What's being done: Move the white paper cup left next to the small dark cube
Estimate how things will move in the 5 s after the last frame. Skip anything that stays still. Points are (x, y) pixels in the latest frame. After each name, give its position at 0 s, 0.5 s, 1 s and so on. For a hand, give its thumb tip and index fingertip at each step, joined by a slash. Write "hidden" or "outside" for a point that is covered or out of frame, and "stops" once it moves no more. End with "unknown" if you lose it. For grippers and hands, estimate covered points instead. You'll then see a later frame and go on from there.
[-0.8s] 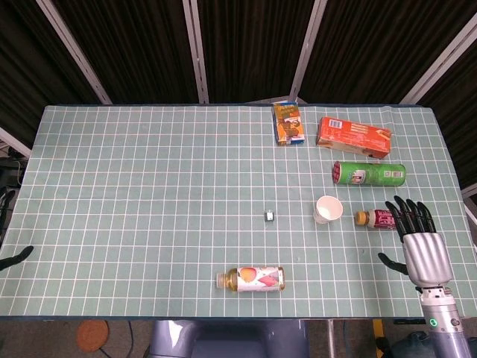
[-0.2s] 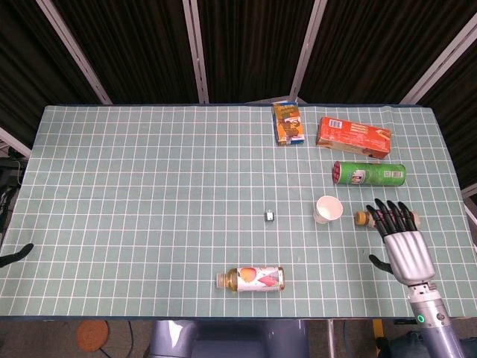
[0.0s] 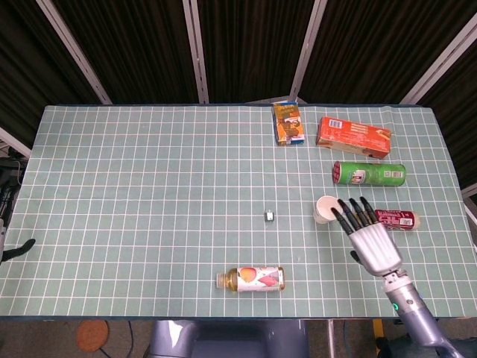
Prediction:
white paper cup: (327, 210) (327, 210) (329, 209) (331, 208) (326, 214) (306, 224) (298, 231) (299, 234) (304, 237) (308, 239) (304, 239)
left robot hand: (34, 241)/(13, 186) (31, 239)/(10, 186) (33, 240)/(14, 185) (34, 240)/(18, 185) (36, 241)/(22, 185) stops
right robot hand: (352, 253)/(332, 209) (319, 237)/(277, 210) (334, 231)/(292, 208) (350, 225)/(308, 207) (330, 231)/(300, 208) (309, 239)/(288, 210) (302, 245)/(282, 208) (304, 249)/(281, 212) (308, 251)/(279, 225) (317, 249)/(280, 223) (314, 248)/(283, 227)

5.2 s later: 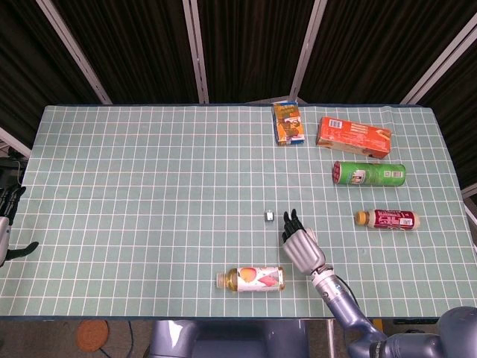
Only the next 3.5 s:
white paper cup: (302, 239) (287, 233) (272, 207) (263, 207) (265, 205) (266, 206) (270, 213) (270, 213)
right robot hand: (312, 248)/(285, 229) (291, 246)/(277, 222) (271, 219)/(269, 192) (261, 218)/(263, 191) (262, 215)/(265, 188) (262, 216)/(265, 187) (267, 224)/(265, 186) (279, 223)/(275, 182)

